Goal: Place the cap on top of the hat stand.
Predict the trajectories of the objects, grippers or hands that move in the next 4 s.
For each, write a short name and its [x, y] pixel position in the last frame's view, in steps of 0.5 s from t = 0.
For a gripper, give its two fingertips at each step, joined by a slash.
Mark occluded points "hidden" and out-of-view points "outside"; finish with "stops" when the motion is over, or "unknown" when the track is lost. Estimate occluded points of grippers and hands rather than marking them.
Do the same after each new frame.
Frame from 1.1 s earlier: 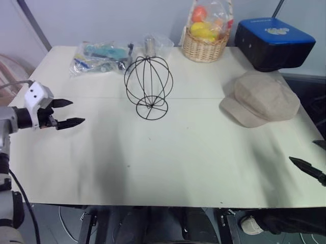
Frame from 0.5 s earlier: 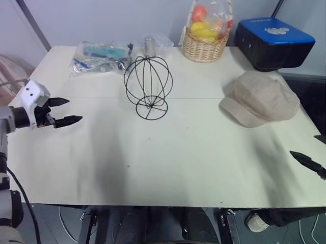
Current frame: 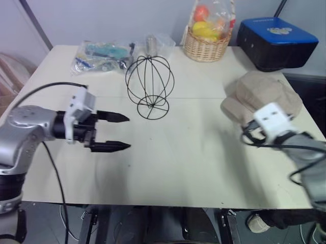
beige cap: [261, 99] [259, 97] [257, 95] [225, 79] [142, 63] [135, 85] [139, 86] [142, 86] [147, 84]
left gripper: [130, 120]/[131, 146] [141, 116]/[143, 141] [146, 110]/[149, 136] [128, 94]/[137, 116] [93, 86]/[107, 103] [100, 91]/[113, 111] [123, 104]/[132, 130] [134, 107]/[140, 127] [132, 105]/[132, 114]
right gripper: [266, 114]/[246, 126] [249, 110]/[238, 122] [243, 106]/[237, 115] [221, 83]/[220, 88] [158, 73]/[160, 78] [151, 101]/[154, 114] [181, 96]/[173, 124] [218, 89]/[206, 114] [226, 84]/[213, 106]

